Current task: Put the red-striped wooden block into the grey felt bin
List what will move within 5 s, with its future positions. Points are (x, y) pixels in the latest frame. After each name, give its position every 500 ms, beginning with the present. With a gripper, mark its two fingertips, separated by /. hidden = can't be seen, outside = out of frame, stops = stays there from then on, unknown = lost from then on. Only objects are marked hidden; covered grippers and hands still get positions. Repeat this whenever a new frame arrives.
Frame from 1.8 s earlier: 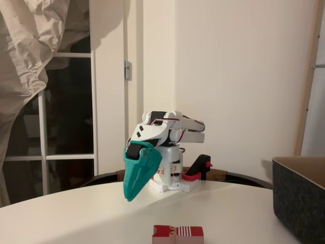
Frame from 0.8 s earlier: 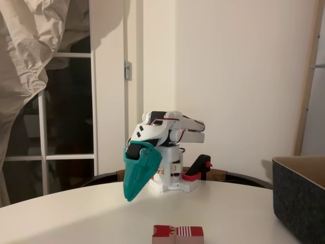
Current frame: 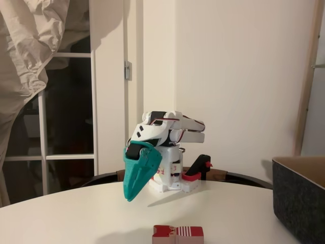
gripper: (109, 165)/(109, 165) (110, 165)/(110, 165) (109, 165)/(109, 165) (107, 139)/(107, 139) (120, 55)/(118, 60) (128, 23)/(124, 34) (183, 85)/(172, 103) (213, 171)/(192, 178) (219, 198)/(189, 201) (224, 228)/(191, 229) (193, 234)/(165, 232)

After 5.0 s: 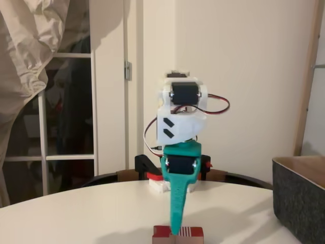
gripper: (193, 234)/(165, 232) (179, 240)/(154, 236) (176, 242)/(153, 236) (174, 227)/(151, 223) (188, 238)/(161, 235) (200, 240)/(170, 238) outside outside outside outside outside

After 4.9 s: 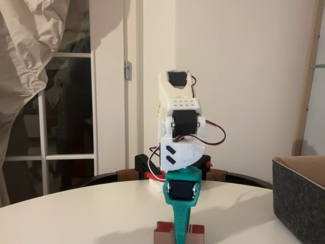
red-striped wooden block: (179, 235) (173, 225) (167, 216) (172, 202) (193, 179) (235, 132) (305, 103) hidden hidden hidden hidden
gripper: outside outside (175, 208)/(167, 211) (168, 186)/(161, 190) (205, 146)/(196, 153) (249, 75)/(240, 85) (313, 33)/(308, 40) outside outside outside outside

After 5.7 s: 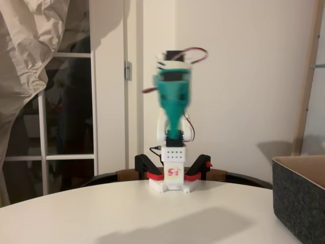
gripper: (181, 81)/(169, 96) (85, 122)/(84, 128) (92, 145)/(92, 147) (95, 142)/(95, 143) (101, 159)/(101, 159) (102, 161)/(102, 161) stops

